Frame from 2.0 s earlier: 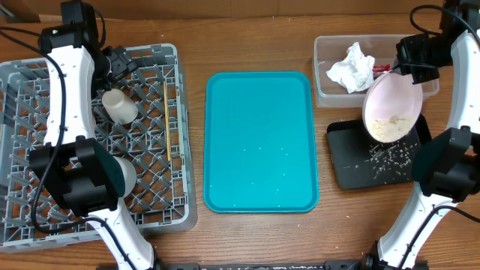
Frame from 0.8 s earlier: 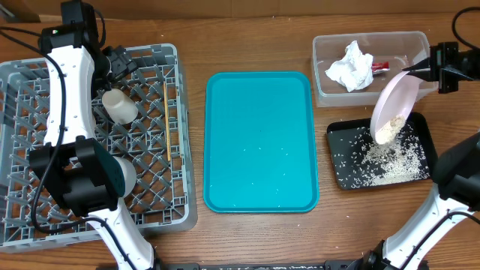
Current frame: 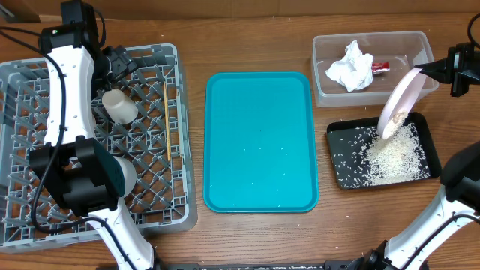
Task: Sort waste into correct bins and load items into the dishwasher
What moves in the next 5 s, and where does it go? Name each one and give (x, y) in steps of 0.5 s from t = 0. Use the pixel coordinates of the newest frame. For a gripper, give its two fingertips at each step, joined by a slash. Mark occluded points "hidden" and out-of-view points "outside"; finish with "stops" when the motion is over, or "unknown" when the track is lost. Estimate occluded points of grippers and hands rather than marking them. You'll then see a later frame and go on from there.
pink plate: (401, 103) (412, 101) (421, 100) (419, 98) (410, 91) (378, 74) (341, 56) (235, 40) (186, 62) (179, 66) (174, 67)
robot's left gripper: (98, 93)/(129, 71) (98, 93)/(129, 71) (98, 93)/(129, 71) (98, 93)/(129, 71) (98, 93)/(129, 71) (98, 93)/(129, 71) (98, 93)/(129, 71) (98, 93)/(129, 71) (98, 93)/(129, 71) (99, 102)/(129, 80) (60, 126)/(87, 97)
robot's right gripper: (415, 69)/(415, 69) (429, 67)/(429, 67) (440, 66)/(440, 66) (439, 65)/(439, 65) (439, 64)/(439, 64) (426, 55)/(426, 55) (342, 29)/(342, 29) (233, 34)/(234, 34) (180, 68)/(180, 68) (180, 71)/(180, 71) (175, 70)/(175, 70)

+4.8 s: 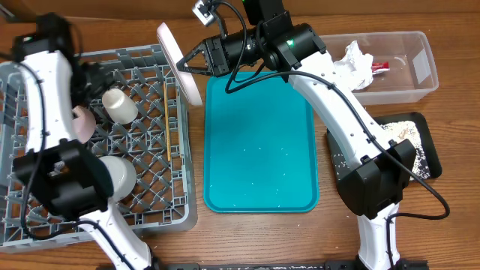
pink plate: (179, 65) (168, 69) (164, 70) (162, 69) (163, 72) (169, 77) (170, 72) (167, 84) (163, 97) (159, 96) (157, 94)
robot's left gripper: (78, 116)/(107, 90) (58, 128)/(84, 98) (59, 128)/(84, 98) (59, 128)/(84, 98) (59, 128)/(84, 98) (59, 128)/(84, 98) (59, 128)/(84, 98) (59, 128)/(84, 98) (60, 128)/(85, 99) (60, 128)/(85, 99) (76, 127)/(100, 97)
robot's right gripper: (179, 68)/(179, 68) (166, 74)/(166, 74) (163, 72)/(163, 72) (161, 70)/(161, 70) (163, 73)/(163, 73) (167, 73)/(167, 73) (158, 53)/(158, 53) (149, 75)/(149, 75) (150, 74)/(160, 79) (156, 51)/(179, 63) outside/(285, 15)

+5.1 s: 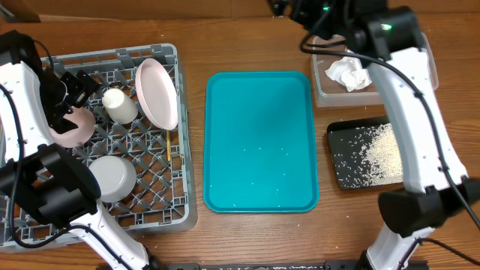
robot's left gripper: (79, 125)/(103, 95) (63, 113)/(91, 81) (58, 111)/(86, 79) stops
robot's right gripper: outside/(308, 16) (342, 36)/(380, 57) (387, 63)/(433, 89) (401, 108)/(449, 137) (392, 123)/(438, 151) (392, 107)/(438, 133) (374, 119)/(413, 131) (358, 141)/(393, 142) (357, 145)/(394, 144) (348, 151)/(385, 151) (348, 151)/(385, 151)

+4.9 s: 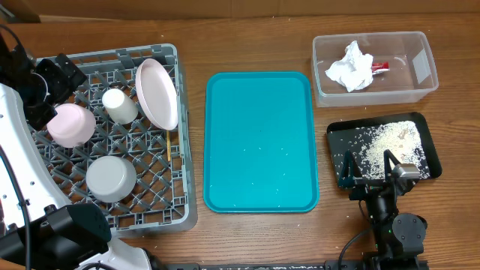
robot's left gripper: (57, 112)/(86, 79) (58, 114)/(87, 82) (88, 75)/(130, 69) (106, 121)/(148, 122) (118, 130)/(161, 135) (134, 139)/(178, 149) (128, 157)/(169, 159) (123, 159)/(164, 158) stops

